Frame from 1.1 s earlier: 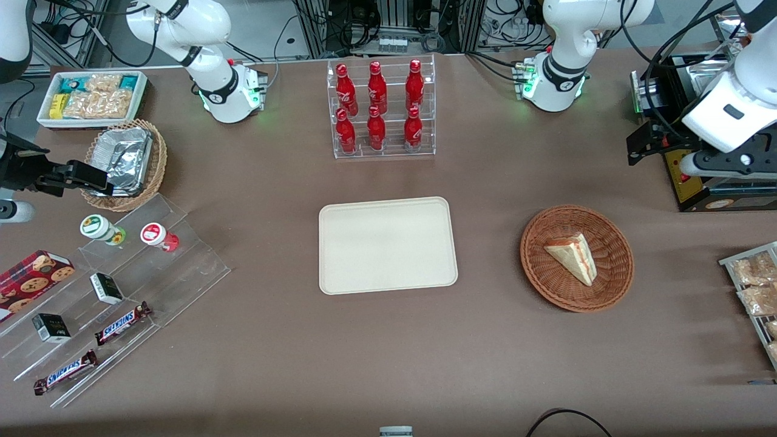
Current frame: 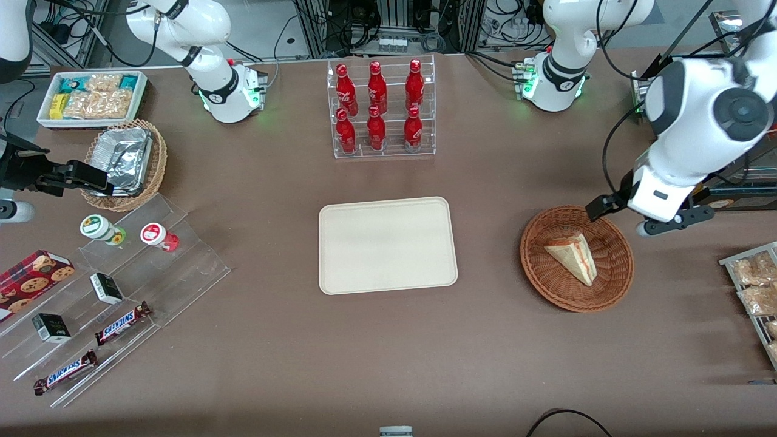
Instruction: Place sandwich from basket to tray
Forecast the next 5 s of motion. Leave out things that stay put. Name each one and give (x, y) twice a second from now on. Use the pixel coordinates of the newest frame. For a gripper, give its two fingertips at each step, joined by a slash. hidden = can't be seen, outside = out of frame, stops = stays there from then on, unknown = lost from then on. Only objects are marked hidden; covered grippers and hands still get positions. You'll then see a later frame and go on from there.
triangular sandwich: (574, 257) (574, 257) (574, 257) (574, 257) (561, 253) (529, 240) (492, 230) (416, 231) (387, 235) stops
gripper: (592, 219)/(629, 207) (580, 232)/(608, 214) (568, 249)/(593, 231) (562, 253)/(586, 234) (566, 251)/(578, 241) (563, 239)/(569, 236) (483, 201)/(490, 200) (413, 206)/(419, 206) (384, 217)/(389, 217) (379, 217)/(386, 217) (370, 214)/(400, 214)

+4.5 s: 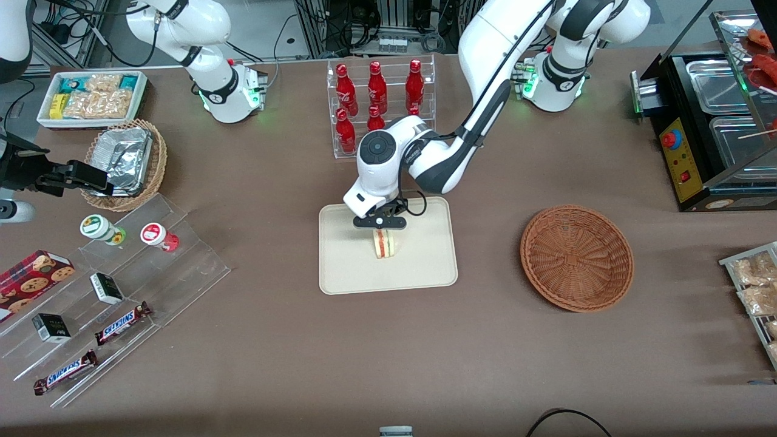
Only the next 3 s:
gripper: (380, 217)/(386, 217) (370, 215)/(399, 215) (412, 204)/(451, 196) (513, 180)/(560, 173) (600, 156)/(651, 158) (634, 146)/(687, 149) (636, 153)/(689, 157)

